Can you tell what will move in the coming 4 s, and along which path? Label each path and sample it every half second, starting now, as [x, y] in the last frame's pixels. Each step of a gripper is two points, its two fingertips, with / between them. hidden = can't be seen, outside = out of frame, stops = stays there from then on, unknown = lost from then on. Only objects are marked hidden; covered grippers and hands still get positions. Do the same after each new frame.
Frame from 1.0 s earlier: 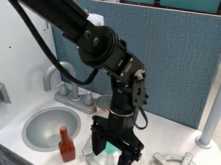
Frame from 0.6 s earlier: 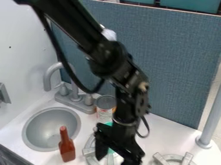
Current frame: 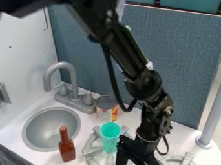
green plastic toy: hidden hidden hidden [142, 162] [165, 163] [182, 164] stops
black robot gripper: [119, 164]/[144, 164] [124, 164]/[146, 164] [131, 164]/[144, 164] [139, 160]/[150, 164] [162, 163]/[174, 164] [175, 164]/[189, 164] [175, 164]/[190, 164] [173, 164]/[194, 164] [154, 155]/[181, 164]

